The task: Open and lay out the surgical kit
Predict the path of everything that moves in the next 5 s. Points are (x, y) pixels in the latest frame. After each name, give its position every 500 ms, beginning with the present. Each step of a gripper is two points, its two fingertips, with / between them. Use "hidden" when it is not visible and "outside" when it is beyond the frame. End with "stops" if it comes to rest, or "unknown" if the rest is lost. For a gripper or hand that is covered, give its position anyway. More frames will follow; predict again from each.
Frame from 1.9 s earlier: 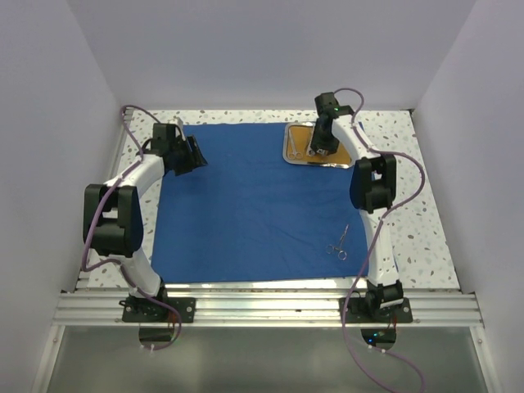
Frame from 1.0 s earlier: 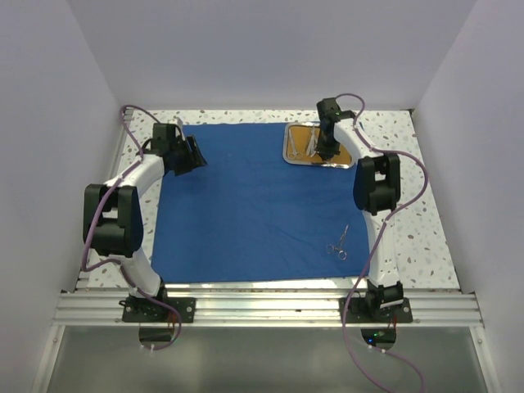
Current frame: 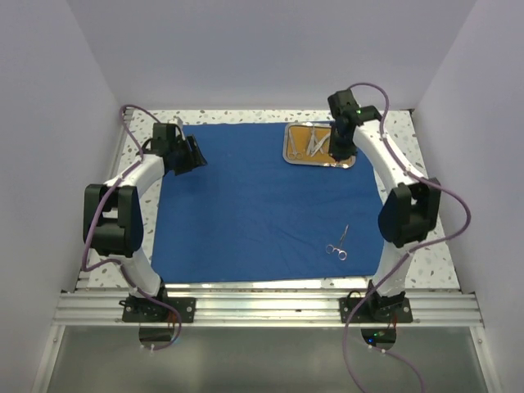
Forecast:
robot's left gripper: (192, 169)/(206, 163) (202, 159)/(216, 153) (218, 147)/(233, 143) (217, 150)/(232, 146) (217, 154)/(231, 150) (211, 165)/(226, 162) (210, 172)/(225, 169) (209, 176)/(225, 172) (209, 183)/(224, 179) stops
robot's right gripper: (338, 160)/(338, 160) (341, 237)/(341, 237) (338, 256)/(338, 256) (320, 248)/(346, 249) (295, 150)/(325, 150) (291, 151)/(311, 151) (291, 155)/(306, 156) (294, 154)/(303, 154) (296, 155)/(296, 155) stops

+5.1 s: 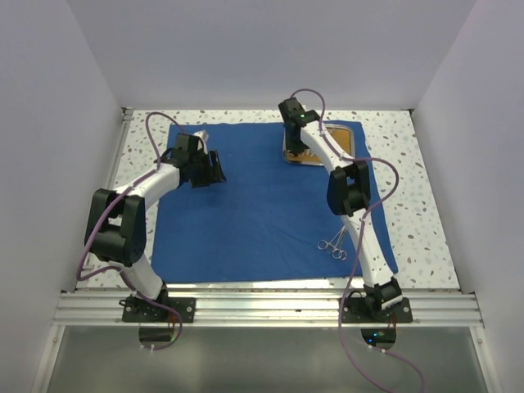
robot's left gripper: (210, 183)/(225, 180) (211, 183)/(226, 180) (212, 184)/(227, 181) (211, 194)/(225, 190) (211, 194)/(225, 190) (211, 194)/(226, 190) (206, 192)/(221, 188) (205, 190)/(219, 186) (206, 190)/(220, 186) (206, 193)/(220, 188) (206, 195)/(220, 190)
robot's right gripper: (297, 155)/(297, 155) (306, 155)/(306, 155) (297, 150)/(306, 150) (293, 154)/(300, 154) (301, 152)/(309, 152) (301, 153)/(304, 153) (301, 156)/(302, 156) (302, 155)/(302, 155) (298, 149)/(309, 150) (296, 159)/(307, 160) (297, 161)/(301, 162)

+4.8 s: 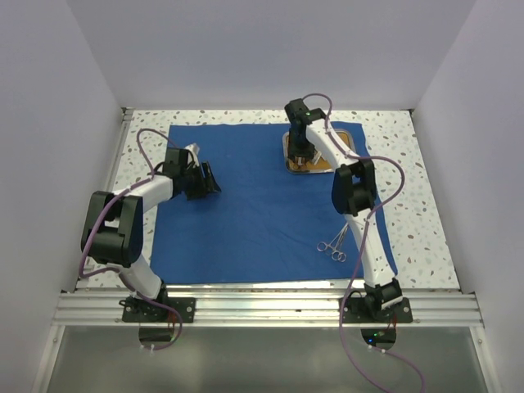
steel surgical scissors: (300, 159) (299, 159) (301, 155) (308, 153) (327, 207) (337, 239) (337, 248) stops
robot's left gripper: (206, 194)/(220, 190) (205, 195)/(219, 190) (205, 195)/(219, 191) (206, 194)/(220, 190) (216, 176)/(230, 172) (250, 150)/(264, 148) (272, 132)/(286, 131) (302, 152)/(316, 154) (301, 153)/(313, 156) (296, 156)/(305, 159) (304, 156)/(304, 156)
robot's right gripper: (295, 161)/(305, 162) (299, 162)/(299, 162) (300, 161)/(300, 161) (306, 154)/(306, 154) (338, 209)/(339, 209) (334, 249)/(334, 250) (322, 225)/(346, 234) (323, 202)/(349, 208) (325, 208)/(352, 213) (324, 208)/(350, 212) (325, 205)/(347, 209)

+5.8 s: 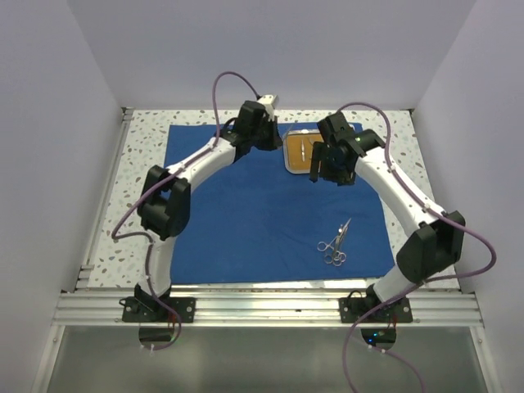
steel scalpel handle: (285, 136) (281, 162) (280, 186) (280, 207) (277, 222) (277, 236) (283, 249) stops
long steel tweezers: hidden hidden hidden (324, 145) (324, 145) (324, 145) (324, 145) (324, 145) (324, 145) (322, 136) (318, 122)
robot's left gripper: (282, 144)/(282, 144) (263, 173)/(263, 173) (257, 216)/(257, 216) (284, 211)/(284, 211) (284, 223)/(284, 223) (282, 240)/(286, 235) (290, 217)/(297, 209) (250, 175)/(253, 171) (233, 168)/(234, 166) (223, 169)/(224, 167) (223, 170)/(224, 169)
robot's right gripper: (316, 180)/(338, 183) (310, 154)/(330, 159) (306, 152)/(324, 159) (305, 142)/(322, 149) (317, 138)/(333, 147) (322, 152)/(338, 161) (322, 145)/(338, 154) (323, 130)/(338, 139) (323, 141)/(338, 148) (332, 142)/(332, 142) (332, 134)/(332, 135)

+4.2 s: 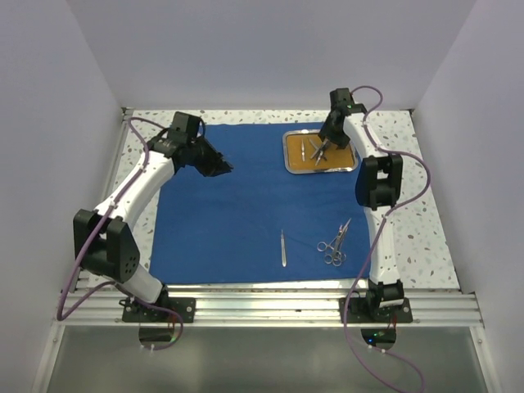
long steel tweezers: (324, 145) (320, 131) (316, 116) (292, 120) (255, 156) (236, 171) (238, 165) (238, 161) (239, 160) (240, 158) (235, 159)
robot's left gripper: (230, 169)/(232, 167) (221, 169)/(223, 167) (223, 170)/(224, 169) (200, 149)/(216, 138) (211, 174)/(221, 169) (218, 164)/(227, 161) (235, 164)/(242, 162) (234, 158)/(242, 157) (231, 160)/(239, 159) (236, 165)/(240, 164) (240, 162)/(240, 161)
robot's right gripper: (325, 141)/(337, 147) (332, 142)/(332, 142) (333, 118)/(333, 119) (282, 120)/(282, 120) (233, 180)/(234, 180) (230, 156)/(231, 156) (233, 153)/(233, 153) (235, 152)/(235, 152) (235, 150)/(235, 150) (238, 148)/(238, 148) (236, 138)/(256, 145)

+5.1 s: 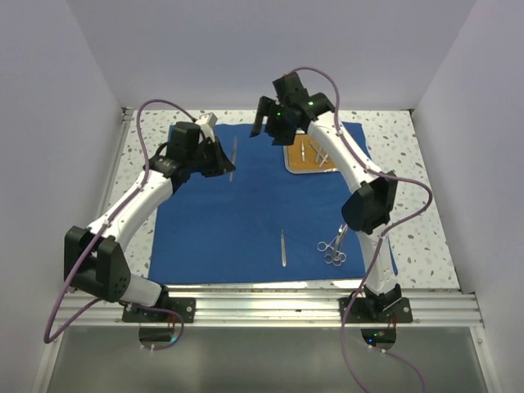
long steel tweezers: (233, 159) (221, 215) (218, 237) stops
short steel tweezers: (326, 156) (326, 156) (326, 156) (326, 156) (326, 156) (327, 155) (331, 146) (297, 164) (288, 156) (284, 151) (282, 152)
robot's left gripper: (234, 169)/(234, 168) (217, 226)/(217, 226) (212, 243)/(223, 239) (211, 239)/(225, 234) (212, 232)/(226, 227) (220, 205)/(234, 202) (244, 181)/(255, 177) (271, 157)/(282, 154) (283, 160)/(291, 158) (284, 156)/(291, 155) (283, 158)/(283, 158)
robot's right gripper: (252, 135)/(273, 142) (317, 124)/(333, 129) (329, 150)/(340, 152) (327, 150)/(337, 153) (330, 152)/(330, 152) (331, 152)/(331, 152) (335, 135)/(335, 135) (296, 160)/(296, 160) (289, 142)/(289, 142) (286, 142)/(286, 142) (282, 145)/(282, 145)

